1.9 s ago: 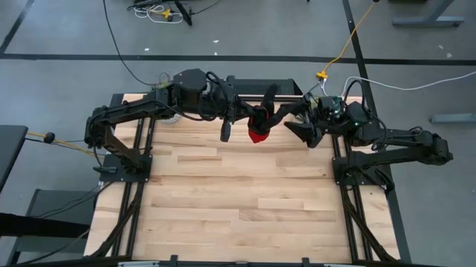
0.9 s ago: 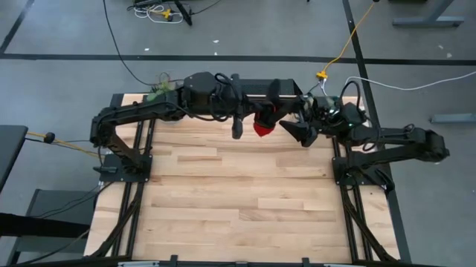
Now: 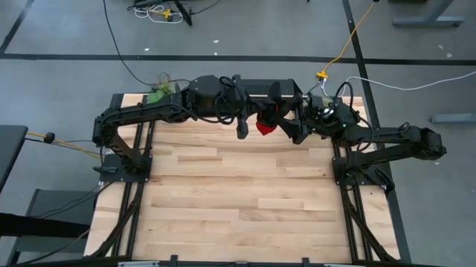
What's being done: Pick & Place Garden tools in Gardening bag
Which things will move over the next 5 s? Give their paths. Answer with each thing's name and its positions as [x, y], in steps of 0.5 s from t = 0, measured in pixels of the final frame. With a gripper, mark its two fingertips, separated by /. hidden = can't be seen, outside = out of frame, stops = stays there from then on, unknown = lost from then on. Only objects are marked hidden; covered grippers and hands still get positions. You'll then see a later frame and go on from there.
black and red gardening glove: [274, 111] [274, 108] [274, 109] [276, 108] [277, 111] [276, 111] [276, 112] [279, 113] [289, 111] [303, 107] [316, 105]
robot's left gripper: [268, 105]/[268, 106] [270, 110]/[270, 111] [270, 111]/[270, 112] [270, 111]/[270, 112] [270, 110]/[270, 111] [270, 110]/[270, 111] [269, 106]/[270, 113] [261, 106]/[262, 114] [256, 104]/[257, 111] stops
robot's right gripper: [273, 117]/[273, 100] [273, 116]/[273, 100] [273, 117]/[272, 102] [273, 116]/[272, 106] [272, 117]/[272, 111] [272, 115]/[272, 113] [272, 116]/[272, 114] [273, 118]/[273, 116] [284, 115]/[284, 113] [297, 109]/[297, 107] [312, 105]/[313, 103]

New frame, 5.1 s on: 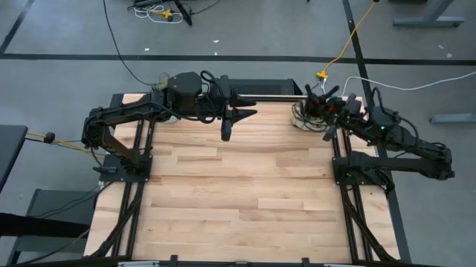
black and red gardening glove: [319, 105] [321, 105] [314, 106] [316, 104] [315, 102] [313, 102] [311, 102] [310, 102] [310, 103] [307, 104] [306, 105]
robot's right gripper: [314, 105]/[315, 103] [317, 107]/[318, 106] [312, 109]/[314, 108] [313, 102]/[314, 101] [311, 101]/[312, 101] [310, 100]/[311, 99] [307, 100]/[309, 100] [307, 101]/[311, 99] [304, 102]/[314, 99] [301, 99]/[313, 95] [303, 99]/[314, 93]

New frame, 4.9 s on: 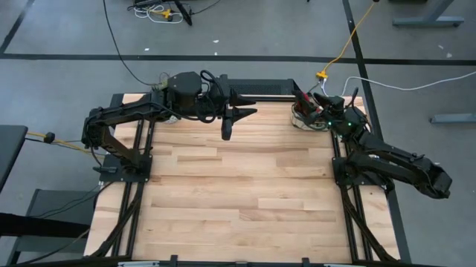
robot's right gripper: [302, 99]/[313, 94] [306, 97]/[314, 91] [303, 102]/[305, 99] [300, 109]/[300, 108] [296, 119]/[296, 119] [294, 130]/[294, 130] [292, 137]/[292, 137] [292, 143]/[292, 143] [290, 159]/[290, 159] [295, 164]/[295, 164] [298, 157]/[298, 157]

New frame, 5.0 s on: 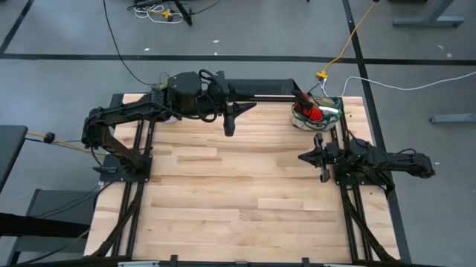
robot's left gripper: [254, 96]/[256, 104] [254, 96]/[256, 104] [254, 96]/[256, 104] [254, 96]/[256, 104] [254, 96]/[256, 104] [255, 104]/[257, 110] [259, 114]/[261, 120] [255, 121]/[256, 128] [233, 131]/[233, 138] [202, 146]/[200, 152] [185, 146]/[184, 153]

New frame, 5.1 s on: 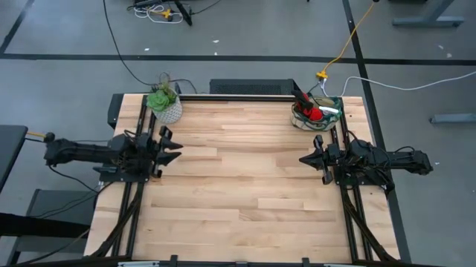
robot's left gripper: [184, 147]/[182, 153] [187, 152]/[185, 158] [189, 157]/[188, 162] stops

